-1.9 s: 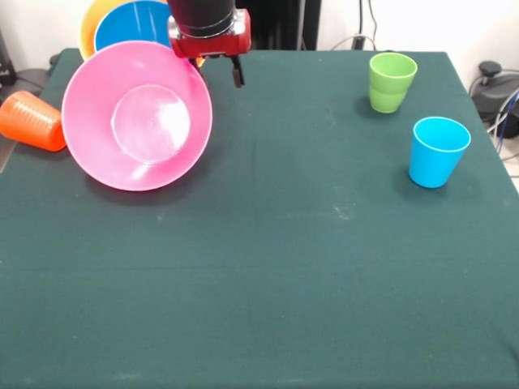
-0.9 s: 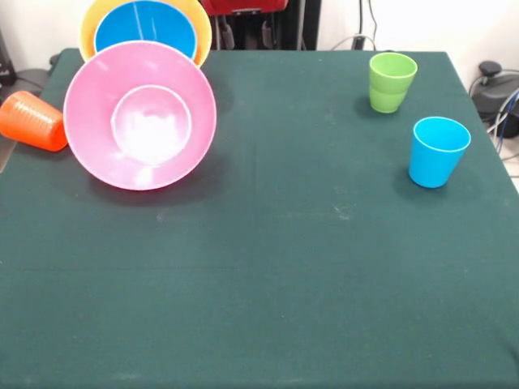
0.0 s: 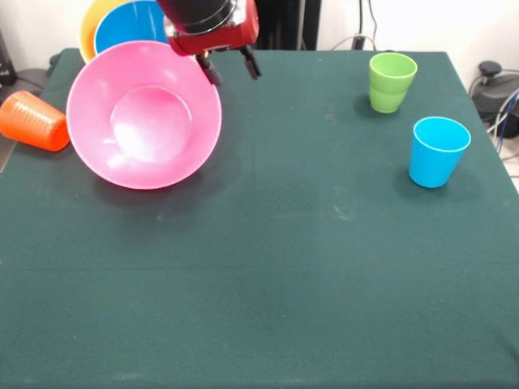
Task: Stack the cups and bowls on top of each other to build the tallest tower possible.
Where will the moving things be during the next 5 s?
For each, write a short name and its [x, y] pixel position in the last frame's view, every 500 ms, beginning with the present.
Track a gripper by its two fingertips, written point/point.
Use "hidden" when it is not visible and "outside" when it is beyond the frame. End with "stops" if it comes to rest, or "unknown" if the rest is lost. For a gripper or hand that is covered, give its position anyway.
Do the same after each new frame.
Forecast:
gripper: [254, 78]/[225, 83] [254, 87]/[226, 94] [249, 82]/[218, 88] [237, 72]/[205, 78] [196, 94]/[165, 101] [192, 110]/[164, 121] [225, 112]/[199, 125] [245, 103]/[220, 117] [238, 95]/[213, 109] [221, 80]/[196, 93] [236, 76]/[212, 88]

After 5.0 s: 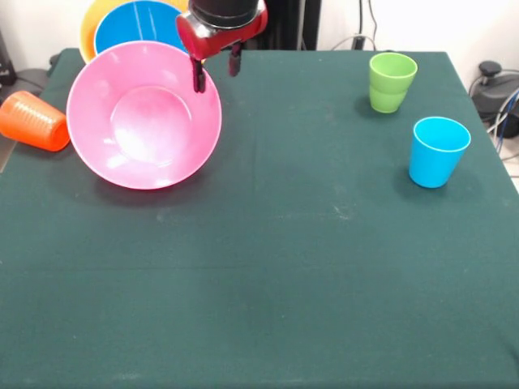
pink bowl: [144, 115] [144, 115] [144, 115] [144, 115] [144, 115] [144, 115] [144, 117] [134, 118] [136, 118] [139, 117] [134, 87]
gripper: [236, 77]/[214, 88] [234, 84]/[234, 84] [237, 99]/[237, 99] [235, 105]/[235, 105] [229, 101]/[208, 110] [227, 102]/[204, 113] [225, 106]/[203, 117] [221, 98]/[203, 107] [211, 99]/[211, 99] [210, 96]/[210, 96] [192, 38]/[192, 38]

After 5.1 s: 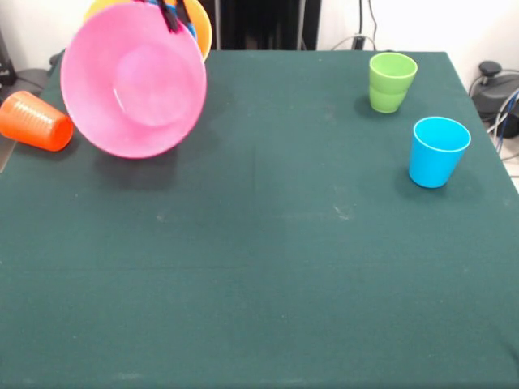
pink bowl: [133, 79] [122, 53] [144, 32] [160, 24] [154, 15] [149, 11] [144, 11] [144, 11] [143, 12] [137, 19] [138, 21]
gripper: [183, 25]/[183, 25] outside outside outside outside outside outside outside outside outside outside

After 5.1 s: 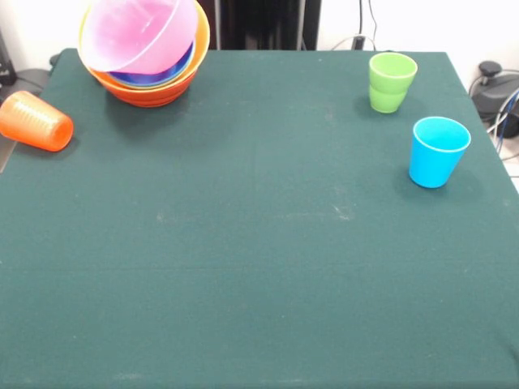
gripper: outside outside outside outside outside outside outside [225, 20]/[199, 9] outside outside outside

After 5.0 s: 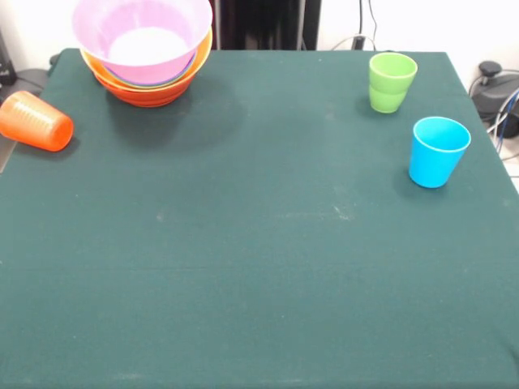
gripper: outside outside [355, 15]/[329, 10] [361, 43]/[337, 40] [360, 55]/[338, 50] [354, 61]/[333, 53] [338, 68]/[315, 58] [333, 58]/[310, 46] [370, 38]/[346, 26] [388, 39]/[364, 28] [381, 49]/[358, 38]

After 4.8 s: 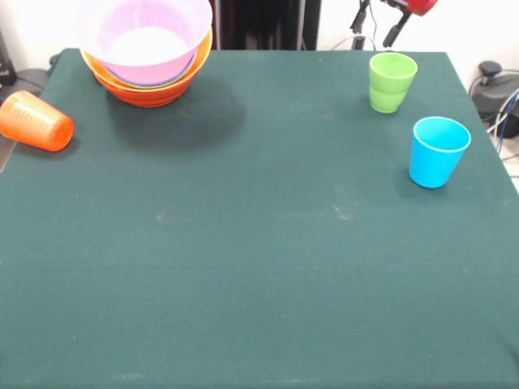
gripper: [384, 46]/[360, 35] [375, 55]/[352, 43] [367, 58]/[346, 46] [364, 64]/[342, 52] [371, 77]/[348, 65] [391, 86]/[368, 76] [415, 84]/[390, 75] [425, 79]/[398, 71] [420, 71]/[393, 63] [413, 35]/[386, 28] [410, 29]/[384, 22]

